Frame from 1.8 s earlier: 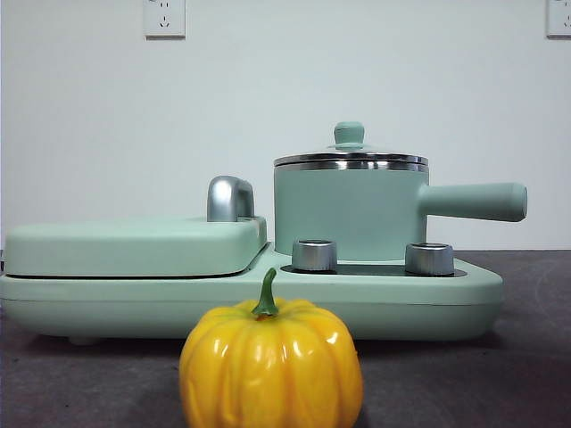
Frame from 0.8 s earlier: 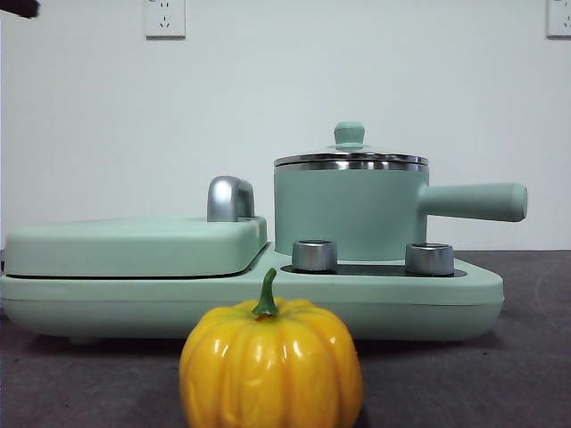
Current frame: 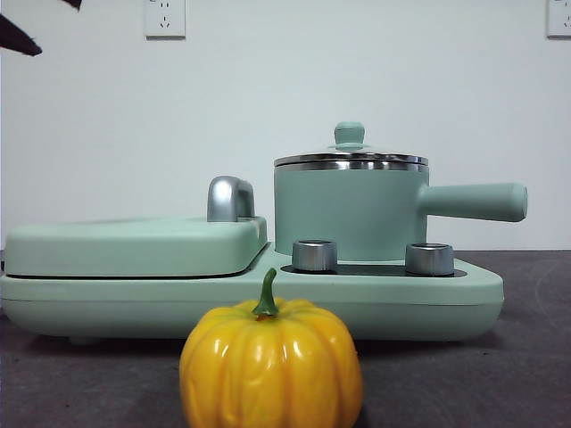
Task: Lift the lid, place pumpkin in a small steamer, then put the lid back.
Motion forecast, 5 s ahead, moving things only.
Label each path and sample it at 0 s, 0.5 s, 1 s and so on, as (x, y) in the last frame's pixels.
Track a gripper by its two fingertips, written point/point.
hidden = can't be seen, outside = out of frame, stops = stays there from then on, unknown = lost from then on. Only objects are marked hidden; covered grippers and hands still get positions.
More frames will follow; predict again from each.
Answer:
glass lid with green knob: (351, 152) (351, 152) (351, 152) (351, 152) (351, 152) (351, 152) (351, 152) (351, 152) (346, 149) (283, 107) (221, 81)
left gripper: (40, 52)/(79, 9) (36, 58)/(83, 0) (66, 63)/(117, 0) (168, 72)/(224, 10) (257, 101)/(310, 58) (302, 110)/(359, 83) (322, 145)/(377, 126) (330, 148)/(379, 139) (334, 136)/(365, 136) (272, 92)/(303, 92) (210, 64)/(241, 64)

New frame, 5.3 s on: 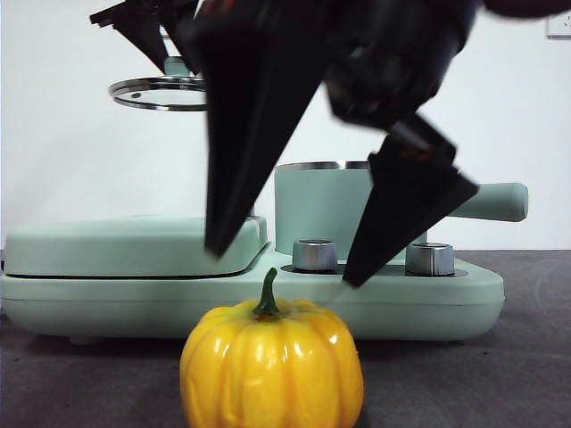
glass lid with green knob: (177, 88) (159, 90) (155, 90) (149, 91) (149, 91) (149, 91) (153, 90) (193, 85) (280, 67) (337, 96) (350, 143)
small yellow-orange pumpkin: (271, 369) (270, 358) (276, 260) (323, 80) hidden hidden hidden hidden hidden hidden hidden
left gripper: (167, 73)/(197, 73) (149, 77)/(178, 76) (146, 77)/(175, 76) (140, 78)/(169, 78) (140, 78)/(169, 78) (140, 78)/(169, 78) (143, 77)/(172, 77) (182, 70)/(212, 69) (265, 51)/(299, 49) (321, 81)/(355, 78) (337, 131)/(369, 129)
right gripper: (214, 254)/(351, 284) (185, 384)/(333, 351) (204, 271)/(333, 255) (285, 106)/(362, 120) (303, 214)/(370, 218) (305, 210)/(371, 215) (312, 125)/(381, 140) outside outside outside outside

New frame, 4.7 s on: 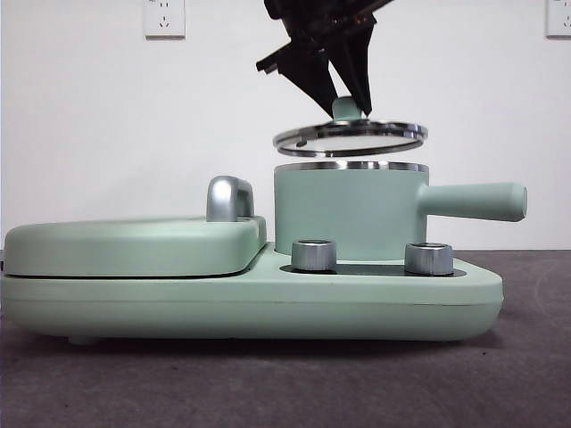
glass lid with green knob: (350, 131) (351, 153) stops
left gripper: (335, 118)/(368, 115) (338, 140)/(370, 139) (300, 69)/(348, 53) (277, 26)/(335, 0) outside outside outside outside outside outside outside

